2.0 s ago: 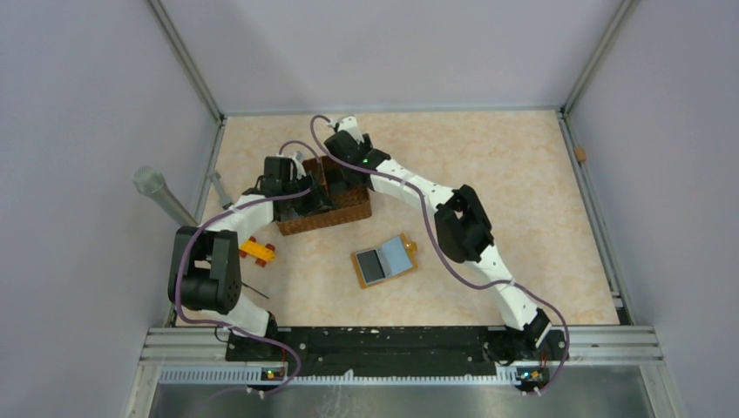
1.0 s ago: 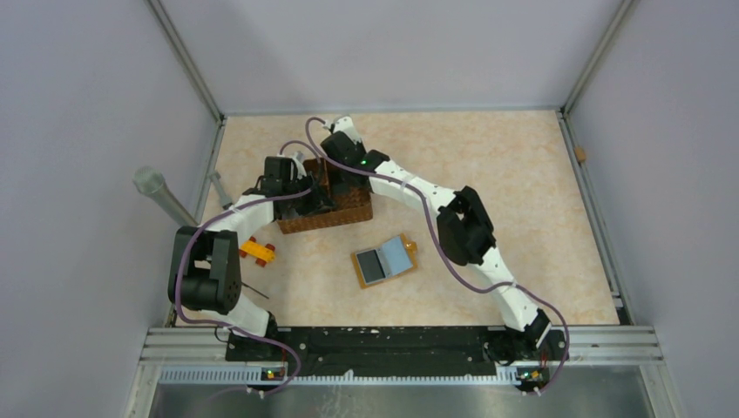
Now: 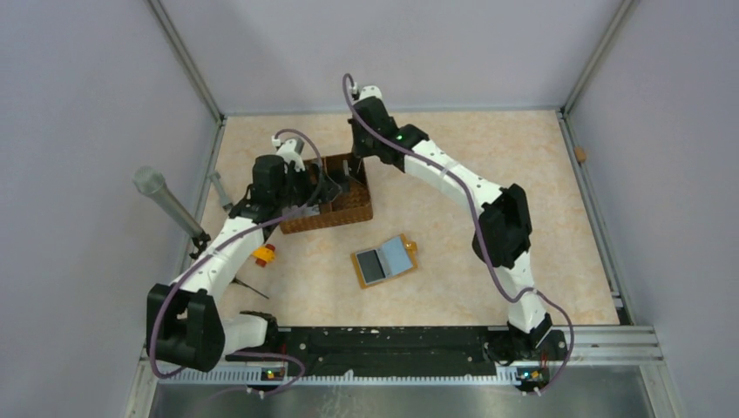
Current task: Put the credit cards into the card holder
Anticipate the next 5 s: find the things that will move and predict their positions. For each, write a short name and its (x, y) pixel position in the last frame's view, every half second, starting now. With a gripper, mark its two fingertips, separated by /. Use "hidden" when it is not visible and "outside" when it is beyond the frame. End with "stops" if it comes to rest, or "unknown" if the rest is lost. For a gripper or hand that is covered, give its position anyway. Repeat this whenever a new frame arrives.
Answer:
black credit card with chip: (352, 173) (355, 176) (365, 176) (360, 182) (361, 192) (363, 196) (363, 195) (341, 191) (306, 185) (306, 185) (322, 190)
black credit card: (352, 173) (355, 176) (365, 176) (360, 182) (361, 192) (364, 196) (365, 195) (368, 181) (366, 157) (361, 173) (358, 186)
robot's left gripper: (319, 190)/(340, 188) (320, 187)/(348, 188) (313, 181)/(339, 181) (331, 182)/(342, 188) (344, 190)/(347, 193) (351, 195)/(351, 195) (350, 197)/(350, 197) (334, 195)/(334, 195) (303, 185)/(303, 185) (301, 185)/(301, 185) (309, 188)/(309, 188)
robot's right gripper: (359, 145)/(359, 145) (351, 150)/(351, 150) (369, 161)/(369, 161) (365, 168)/(365, 168) (367, 177)/(367, 177) (367, 179)/(367, 179) (370, 178)/(370, 178) (375, 170)/(375, 170) (370, 145)/(370, 145) (359, 161)/(359, 161) (362, 163)/(378, 161)

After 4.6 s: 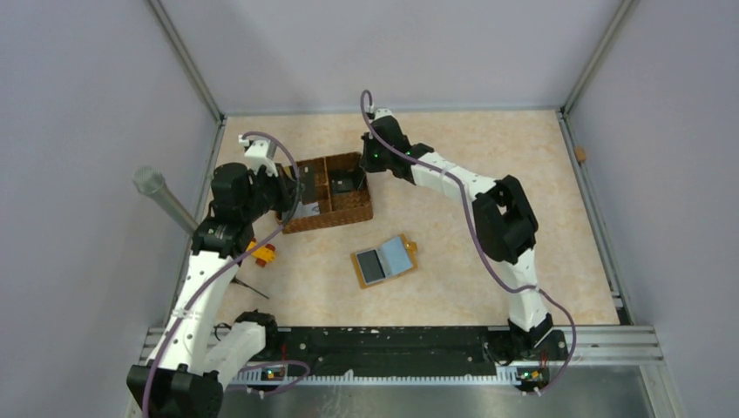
black credit card with chip: (306, 185) (328, 192) (349, 199) (366, 206) (363, 217) (368, 253) (369, 260) (370, 261) (371, 263) stops
black credit card: (359, 178) (358, 189) (356, 197) stops
robot's left gripper: (303, 185)/(303, 185) (312, 188)/(312, 188) (346, 203)/(346, 203) (359, 207)/(359, 207) (355, 224)/(355, 224) (362, 258)/(362, 258) (361, 260)/(361, 260) (365, 260)/(365, 260) (368, 263)/(368, 263) stops
robot's right gripper: (361, 164)/(362, 164) (368, 162)/(388, 159) (376, 186)/(387, 174) (375, 215)/(379, 206) (384, 215)/(399, 210) (409, 251)/(426, 249) (406, 260)/(416, 261) (411, 262)/(412, 262) stops

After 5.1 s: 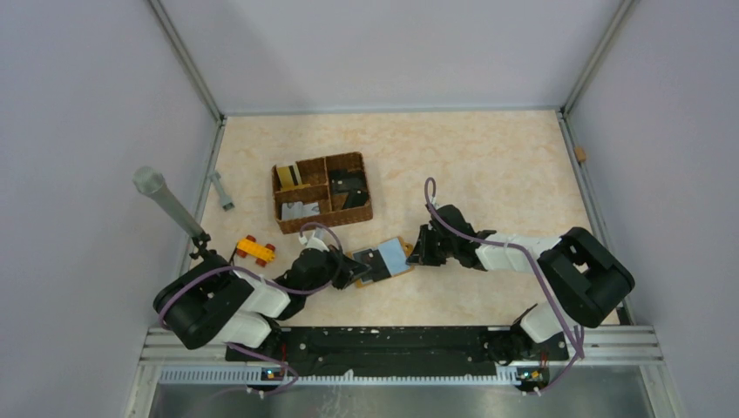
black credit card with chip: (374, 266) (374, 265) (373, 263) (373, 261) (375, 262) (380, 261) (385, 260) (390, 257) (396, 256) stops
robot's left gripper: (370, 266)/(370, 266) (373, 264)/(373, 264) (371, 262)/(371, 262) (370, 259)/(370, 259) (376, 260)/(376, 260) (381, 261)/(381, 260) (379, 261)/(386, 257) (389, 258)/(397, 254) (388, 257)/(403, 252) (358, 243)/(383, 237) (347, 263)/(365, 258)
robot's right gripper: (409, 261)/(409, 261) (409, 261)/(409, 261) (409, 261)/(409, 261) (409, 261)/(409, 261) (408, 261)/(409, 261) (410, 263)/(412, 263) (411, 263)/(411, 263) (412, 265)/(412, 265) (413, 264)/(413, 264) (413, 251)/(422, 251) (407, 256)/(411, 256)

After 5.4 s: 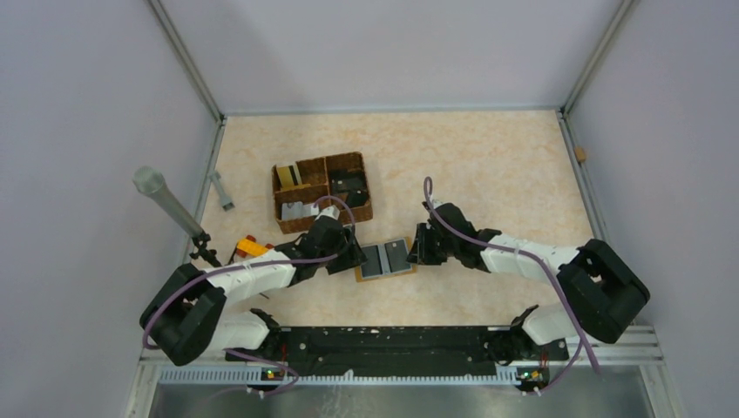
black credit card with chip: (397, 255) (397, 256) (396, 256) (396, 256) (395, 256) (390, 253) (385, 250) (379, 251) (377, 252) stops
robot's left gripper: (352, 264)/(367, 259) (353, 264)/(367, 260) (353, 265)/(366, 260) (355, 265)/(367, 260) (355, 264)/(367, 260) (356, 265)/(367, 261) (356, 265)/(367, 261) (351, 262)/(366, 257) (354, 245)/(372, 239) (364, 245)/(381, 238) (365, 247)/(380, 241)
robot's right gripper: (407, 260)/(410, 260) (408, 263)/(411, 263) (408, 261)/(409, 261) (408, 259)/(410, 259) (408, 261)/(410, 261) (402, 258)/(404, 258) (390, 257)/(391, 257) (381, 259)/(382, 258) stops

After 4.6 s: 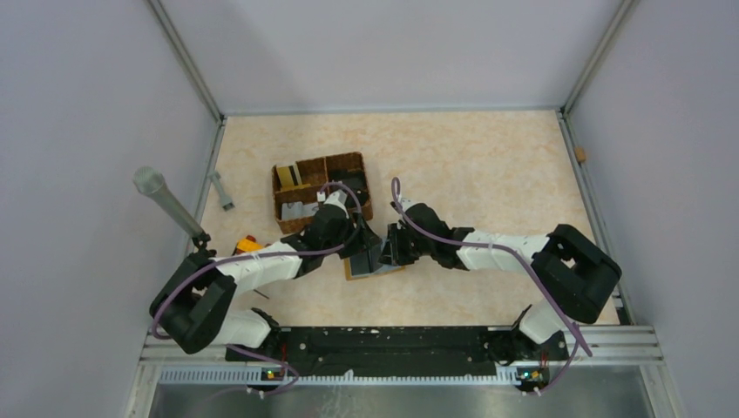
robot's left gripper: (365, 246)/(380, 240) (365, 247)/(382, 241) (369, 247)/(383, 242) (364, 247)/(375, 243) (357, 246)/(369, 242) (355, 252)/(366, 248) (352, 254)/(363, 249) (332, 263)/(347, 257) (336, 264)/(346, 259) (328, 263)/(339, 259) (343, 252)/(353, 248)

